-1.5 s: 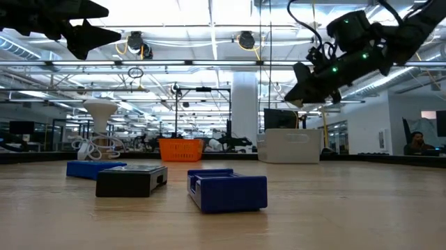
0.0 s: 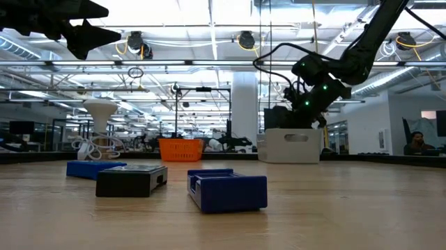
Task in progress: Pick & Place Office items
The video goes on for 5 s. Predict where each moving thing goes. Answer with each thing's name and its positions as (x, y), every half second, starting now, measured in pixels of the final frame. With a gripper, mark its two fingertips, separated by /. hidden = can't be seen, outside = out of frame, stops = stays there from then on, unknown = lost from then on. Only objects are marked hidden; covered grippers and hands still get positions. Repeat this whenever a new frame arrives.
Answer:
robot's left gripper: (121, 34)/(109, 12) (121, 34)/(109, 12) (121, 34)/(109, 12) (121, 34)/(109, 12) (122, 24)/outside (123, 26)/outside (126, 34)/(118, 5) (134, 46)/(120, 12) (137, 58)/(118, 20) (133, 124)/(98, 123) (123, 166)/(89, 180)
robot's right gripper: (283, 128)/(289, 128) (280, 128)/(289, 128) (260, 60)/(259, 73) outside outside outside/(378, 6) (357, 52)/(344, 63) (345, 47)/(336, 56) (341, 51)/(335, 60) stops

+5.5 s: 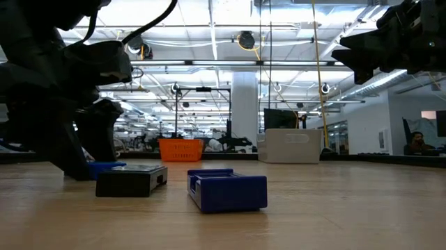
bright blue plastic case: (95, 170) (89, 169) (93, 164) (122, 116) (146, 73) (145, 79) (149, 92) (147, 98) (157, 101) (167, 104) (168, 126)
robot's left gripper: (110, 176)/(81, 185) (106, 177)/(95, 179) (109, 175)/(102, 176) (148, 123)/(144, 116) (173, 65)/(170, 53) (156, 78)/(156, 69) (154, 90)/(161, 85) (151, 97)/(159, 93) (156, 107)/(165, 103) (171, 104)/(179, 101) (169, 128)/(178, 125)

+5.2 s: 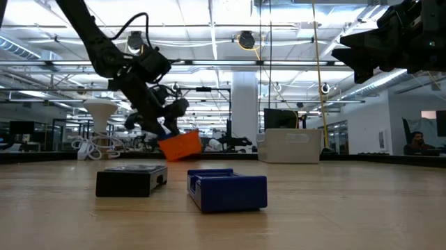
bright blue plastic case: (168, 137) (169, 138) (174, 136) (172, 132) (157, 124) (144, 135) (149, 137) (157, 136) (173, 129) (176, 127) (176, 128)
robot's left gripper: (170, 136)/(179, 134) (173, 136)/(181, 133) (176, 135)/(185, 133) (181, 133)/(190, 130) (159, 123)/(168, 123) (148, 133)/(158, 134) (153, 138)/(163, 137) (162, 125)/(171, 124) (178, 125)/(188, 122) stops

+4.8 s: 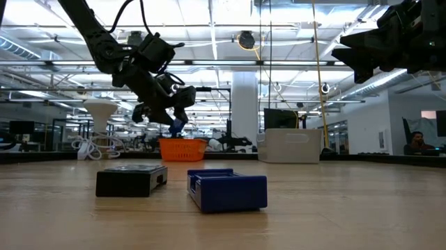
robot's left gripper: (178, 124)/(188, 121) (178, 124)/(189, 121) (200, 84)/(205, 81) (176, 28)/(168, 12) outside outside outside (137, 24)/(131, 12) (131, 82)/(124, 75) (232, 124)/(234, 111) (228, 156)/(232, 153)

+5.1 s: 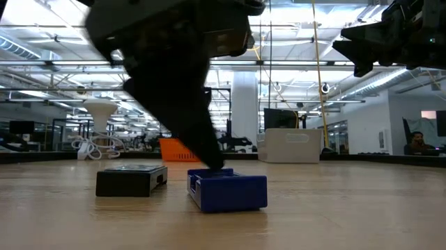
navy blue plastic case: (227, 191) (212, 179) (202, 172) (192, 171) (191, 171) (197, 170) (208, 168) (207, 168) (207, 168) (206, 169) (232, 134)
robot's left gripper: (223, 161)/(223, 160) (197, 159)/(198, 173) (164, 168)/(182, 174) (198, 127)/(188, 133) (222, 145)/(196, 158) (223, 156)/(203, 167) (233, 134)/(237, 135) (223, 149)/(213, 153) (219, 172)/(209, 177) (215, 177)/(210, 180) (247, 123)/(247, 120)

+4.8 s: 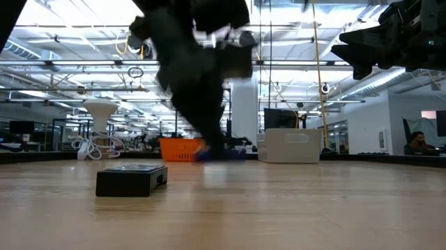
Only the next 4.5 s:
navy blue plastic case: (220, 156) (251, 103) hidden (176, 46) (166, 74) (165, 90) (172, 108) (182, 134) hidden hidden
robot's left gripper: (228, 155)/(227, 154) (258, 111)/(260, 106) outside (190, 36)/(190, 25) (168, 76)/(171, 69) (161, 95)/(167, 89) (175, 108)/(183, 105) (181, 135)/(189, 133) (180, 139)/(188, 137) (180, 139)/(188, 137)

